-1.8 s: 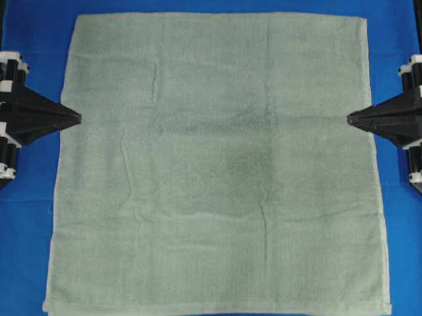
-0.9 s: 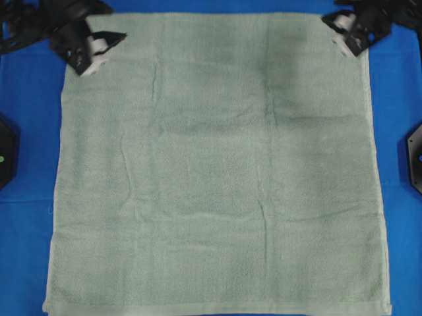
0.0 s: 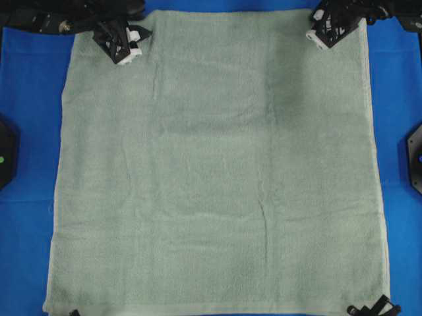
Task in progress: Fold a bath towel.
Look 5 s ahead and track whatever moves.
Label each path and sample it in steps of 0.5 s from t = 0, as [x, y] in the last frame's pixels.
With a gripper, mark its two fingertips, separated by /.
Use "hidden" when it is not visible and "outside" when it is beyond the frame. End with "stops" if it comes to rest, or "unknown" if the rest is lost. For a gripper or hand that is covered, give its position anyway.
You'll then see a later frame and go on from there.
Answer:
light green bath towel: [218, 165] [219, 143] [218, 170] [216, 194] [215, 205] [216, 206] [216, 206] [216, 206] [216, 206] [216, 205] [213, 175]
robot's left gripper: [135, 19]/[143, 37] outside [105, 63]/[106, 70] [95, 197]/[96, 204] [101, 269]/[101, 276] [102, 260]/[102, 287] [100, 240]/[95, 281] [118, 128]/[122, 164] [122, 124]/[127, 154] [115, 147]/[116, 155] [91, 127]/[92, 137]
robot's right gripper: [312, 21]/[324, 5] outside [340, 54]/[348, 42] [349, 196]/[353, 184] [343, 270]/[347, 257] [341, 274]/[352, 245] [342, 247]/[358, 205] [339, 136]/[366, 102] [321, 139]/[341, 109] [321, 133]/[328, 121] [332, 108]/[340, 93]

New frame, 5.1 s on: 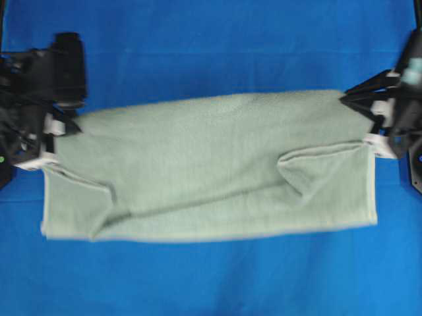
light green bath towel: [212, 167] [226, 141] [249, 142] [272, 143] [254, 147] [226, 152] [208, 155] stops
robot's left gripper: [83, 122]/[83, 133] [69, 152]/[70, 163] [119, 263]/[116, 276] outside [177, 291]/[175, 306] [108, 196]/[111, 203] [98, 173]/[105, 192] [75, 158]/[85, 189] [64, 150]/[75, 179] [62, 149]/[74, 177] [61, 148]/[73, 175]
robot's right gripper: [338, 103]/[347, 88] [349, 54]/[362, 38] outside outside outside outside outside outside [304, 31]/[333, 3] [297, 44]/[322, 19] [299, 42]/[309, 30]

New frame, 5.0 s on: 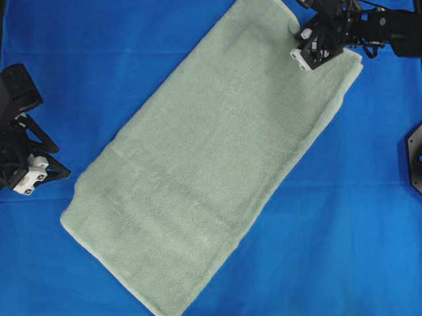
light green bath towel: [208, 156] [208, 154] [184, 174] [182, 175] [181, 177] [179, 178] [179, 178] [179, 178] [185, 170] [200, 152] [212, 137]
robot's left gripper: [61, 148]/[73, 175] [61, 147]/[72, 174] [61, 146]/[72, 174] [61, 146]/[71, 174] [65, 145]/[72, 175] [72, 190]/[47, 232] [108, 257]/[76, 282] [145, 250]/[115, 274] [124, 242]/[116, 249] [143, 205]/[135, 214] [225, 114]/[218, 122]
robot's right gripper: [299, 42]/[310, 31] [300, 37]/[312, 24] [232, 124]/[241, 109] [206, 144]/[214, 129] [192, 171]/[209, 134] [221, 155]/[239, 115] [240, 138]/[262, 100] [240, 144]/[260, 106] [240, 157]/[259, 117] [264, 173]/[279, 131] [299, 159]/[315, 118]

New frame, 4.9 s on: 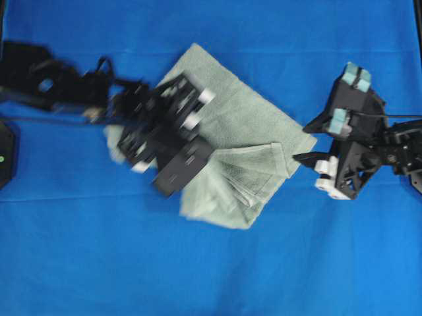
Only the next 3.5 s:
light green bath towel: [211, 138] [216, 132] [218, 129] stops
robot's left gripper: [207, 133]/[199, 141] [257, 95]/[250, 103] [263, 90]/[254, 102] [277, 42]/[251, 79] [229, 69]/[207, 115] [119, 80]/[112, 140] [59, 94]/[51, 149] [41, 101]/[34, 151]
robot's right gripper: [292, 163]/[307, 121] [308, 151]/[326, 110] [308, 149]/[325, 108] [307, 149]/[324, 108] [307, 142]/[323, 99] [314, 136]/[322, 82] [368, 121]/[375, 66] [371, 116]/[380, 69]

